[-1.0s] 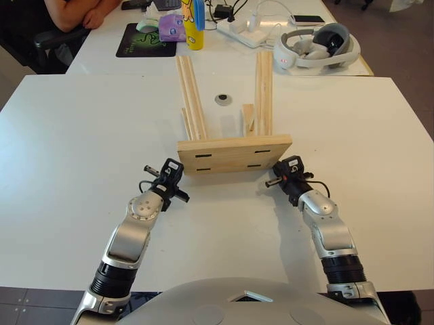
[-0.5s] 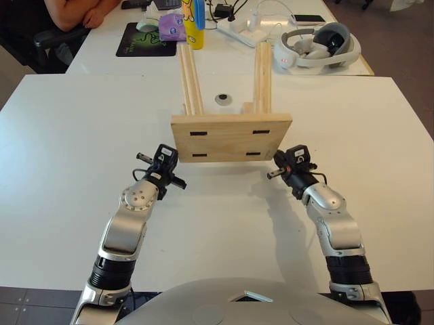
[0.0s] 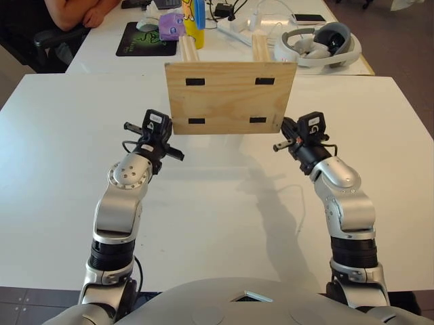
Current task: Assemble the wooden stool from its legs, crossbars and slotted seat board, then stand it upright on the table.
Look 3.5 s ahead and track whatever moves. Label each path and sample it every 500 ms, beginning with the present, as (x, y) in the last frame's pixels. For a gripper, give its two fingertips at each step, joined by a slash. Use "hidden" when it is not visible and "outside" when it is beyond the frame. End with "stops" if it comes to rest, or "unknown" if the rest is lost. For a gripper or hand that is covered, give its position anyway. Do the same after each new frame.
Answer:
wooden stool: (229, 93) (229, 77) (229, 70) (237, 76) (245, 79) (245, 79) (226, 78) (210, 77)
left gripper: (167, 121)/(172, 124) (162, 88)/(166, 91) (159, 69)/(163, 71) (170, 60)/(175, 63) (142, 53)/(148, 53) (109, 38)/(115, 38) (106, 30)/(111, 30) (114, 29)/(120, 29)
right gripper: (282, 121)/(286, 118) (293, 92)/(297, 89) (297, 72)/(301, 69) (281, 54)/(286, 52) (316, 46)/(321, 45) (332, 64)/(337, 63) (283, 85)/(288, 84) (269, 91)/(274, 90)

